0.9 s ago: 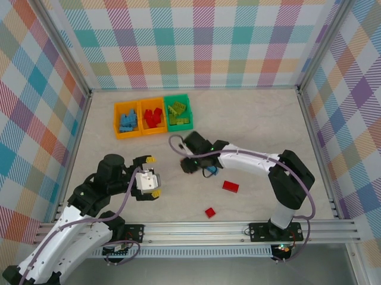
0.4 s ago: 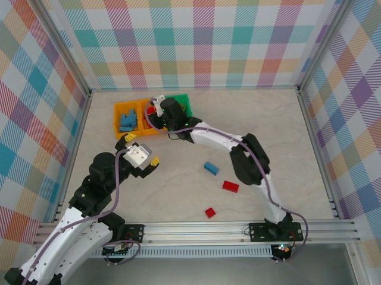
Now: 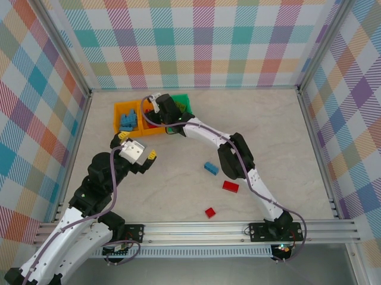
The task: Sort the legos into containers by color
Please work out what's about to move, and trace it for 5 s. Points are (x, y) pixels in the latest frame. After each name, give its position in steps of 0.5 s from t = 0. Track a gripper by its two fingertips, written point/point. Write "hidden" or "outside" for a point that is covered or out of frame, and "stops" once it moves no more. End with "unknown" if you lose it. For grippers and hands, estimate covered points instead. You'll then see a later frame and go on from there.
blue lego brick: (211, 168) (211, 168) (211, 168) (211, 168) (211, 168) (207, 165) hidden (126, 127) stops
robot's left gripper: (130, 134)/(152, 149) (130, 131)/(153, 142) (157, 153)/(172, 144) (196, 162)/(209, 153) (209, 167)/(214, 164) (196, 149)/(200, 147) (124, 117)/(126, 114) (119, 122)/(126, 115) (128, 115)/(137, 109) (158, 152)/(165, 163) (166, 168)/(167, 190)
robot's right gripper: (147, 114)/(156, 109) (162, 123)/(177, 116) (210, 152)/(229, 145) (222, 178)/(244, 175) (228, 181)/(250, 179) (222, 178)/(243, 177) (217, 173)/(237, 171) (219, 173)/(239, 172) (223, 181)/(245, 183) (221, 184)/(242, 189) (227, 184)/(237, 186)

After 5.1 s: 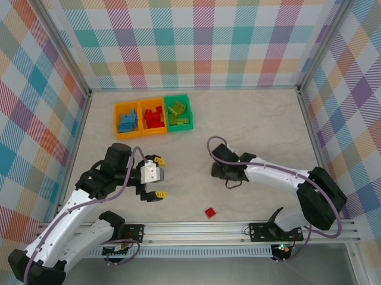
robot's left gripper: (165, 166)/(167, 192) (140, 144)/(157, 165) (133, 139)/(152, 157) (143, 142)/(159, 162) (178, 172)/(177, 198) (199, 188)/(194, 214) (208, 200)/(213, 224) (208, 206)/(214, 218) (208, 197)/(212, 203) (168, 129)/(174, 130) (147, 105)/(159, 104)
robot's right gripper: (217, 171)/(227, 173) (160, 121)/(170, 119) (148, 107)/(161, 102) (154, 114)/(170, 104) (181, 142)/(194, 129) (217, 171)/(231, 158) (230, 167)/(250, 161) (235, 161)/(257, 159) (234, 161)/(255, 159) (218, 162)/(233, 158) (220, 157)/(236, 155)

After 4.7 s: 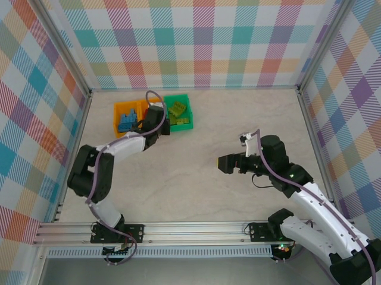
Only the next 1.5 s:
robot's left gripper: (159, 121)/(165, 122) (142, 105)/(156, 102) (111, 140)/(134, 135) (113, 147)/(134, 145)
robot's right gripper: (217, 160)/(232, 157) (228, 151)/(246, 152) (260, 142)/(280, 148) (253, 143)/(272, 144)

